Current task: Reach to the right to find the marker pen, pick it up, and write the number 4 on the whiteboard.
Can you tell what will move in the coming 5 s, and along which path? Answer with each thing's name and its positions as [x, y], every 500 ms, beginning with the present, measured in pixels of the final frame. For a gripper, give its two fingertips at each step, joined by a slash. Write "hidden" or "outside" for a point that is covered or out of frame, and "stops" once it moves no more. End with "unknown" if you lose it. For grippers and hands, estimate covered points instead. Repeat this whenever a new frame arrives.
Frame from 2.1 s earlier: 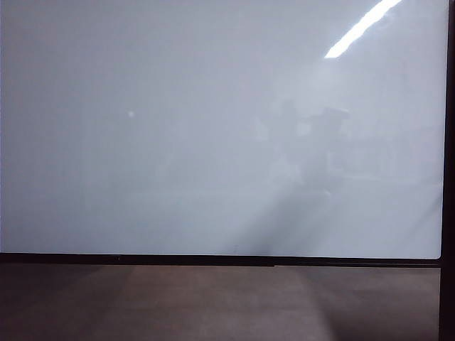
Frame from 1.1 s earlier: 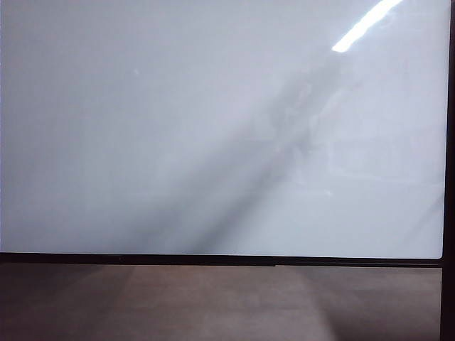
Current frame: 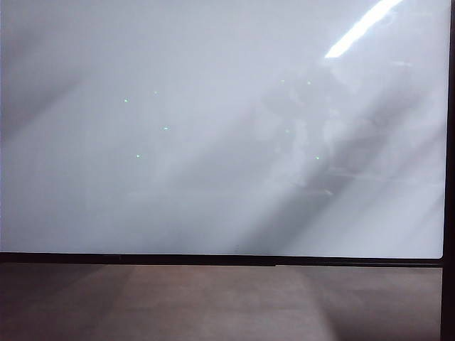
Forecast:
left gripper: outside [198, 4]/[196, 2] [198, 3]/[196, 2] [268, 50]/[264, 1] [285, 56]/[279, 1] [283, 70]/[279, 6] outside outside outside outside outside

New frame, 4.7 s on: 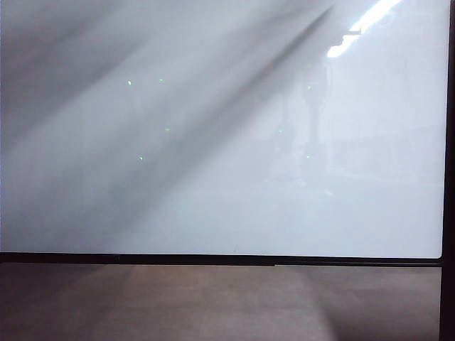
marker pen: hidden hidden hidden [343, 2] [343, 3] [362, 10] [362, 9] [361, 9] [378, 12] hidden hidden

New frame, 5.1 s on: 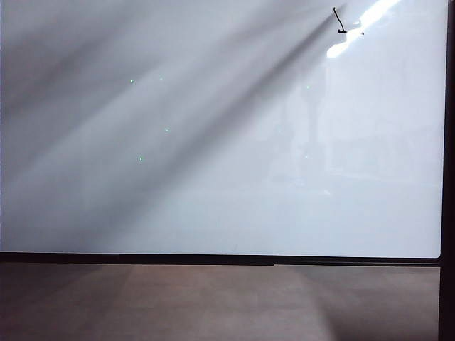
marker pen: hidden [362, 1] [364, 3] [365, 5] [367, 5] [376, 8] [382, 12] [385, 20] [386, 26] [387, 24] [383, 23]
right gripper: outside outside outside outside outside [387, 3]/[395, 2] [387, 6]/[396, 5] [387, 15]/[398, 13] [388, 20]/[400, 17] [389, 17]/[400, 15] [387, 12]/[397, 10]

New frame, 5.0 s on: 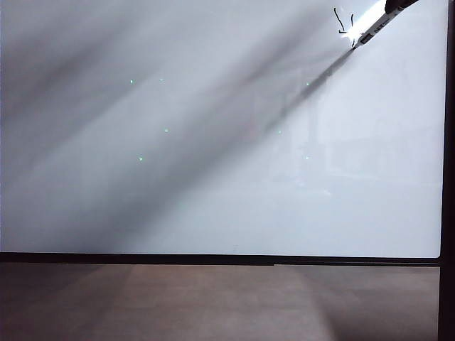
marker pen: [383, 23] [378, 16] [373, 10] hidden hidden hidden hidden hidden hidden [449, 120] hidden
left gripper: outside outside outside outside outside outside outside outside outside [27, 158]/[27, 151] [25, 170]/[25, 164]

